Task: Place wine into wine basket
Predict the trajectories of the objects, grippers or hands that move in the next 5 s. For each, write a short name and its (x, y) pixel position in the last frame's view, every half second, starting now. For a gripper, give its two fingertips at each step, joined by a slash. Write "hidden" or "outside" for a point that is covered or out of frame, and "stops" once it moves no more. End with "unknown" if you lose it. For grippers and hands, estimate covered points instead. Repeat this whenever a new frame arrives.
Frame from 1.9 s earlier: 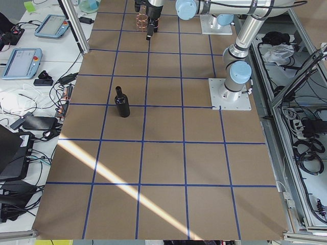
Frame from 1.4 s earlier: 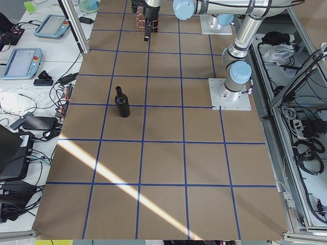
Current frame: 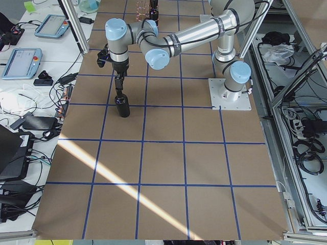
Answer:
dark wine bottle: (122, 104) (122, 104) (122, 104) (122, 104) (122, 103) (128, 94) (139, 78) (151, 62) (159, 52) (164, 49) (167, 46)
robot's left gripper: (122, 88)/(126, 75) (121, 96)/(125, 83) (119, 97)/(123, 85) (119, 97)/(122, 88) (119, 95)/(121, 91) (124, 92)/(125, 87) (136, 77)/(136, 72) (150, 54)/(149, 50) (165, 38)/(164, 35) (170, 36)/(169, 33) (169, 36)/(168, 32)

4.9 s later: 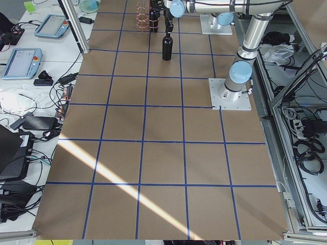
robot's left gripper: (169, 36)/(168, 32) (167, 36)/(164, 28) (157, 38)/(156, 29) (158, 33)/(157, 22) (159, 29)/(158, 18) (159, 32)/(158, 21) stops
robot's right gripper: outside outside outside (163, 7)/outside (167, 19)/(168, 11) (167, 26)/(168, 18) (167, 33)/(169, 25) (168, 36)/(169, 27) (169, 36)/(169, 29) (171, 37)/(172, 32) (171, 36)/(172, 33)

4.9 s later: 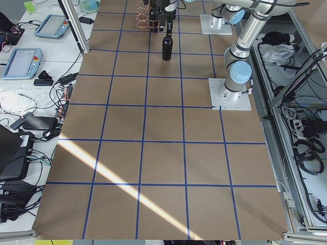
dark wine bottle: (167, 46) (167, 45) (166, 43) (162, 29) (158, 15) (154, 5) (154, 7) (154, 8) (154, 12) stops
robot's right gripper: (171, 36)/(172, 33) (171, 35)/(172, 32) (171, 33)/(172, 30) (171, 18)/(171, 15) outside outside outside outside outside outside outside

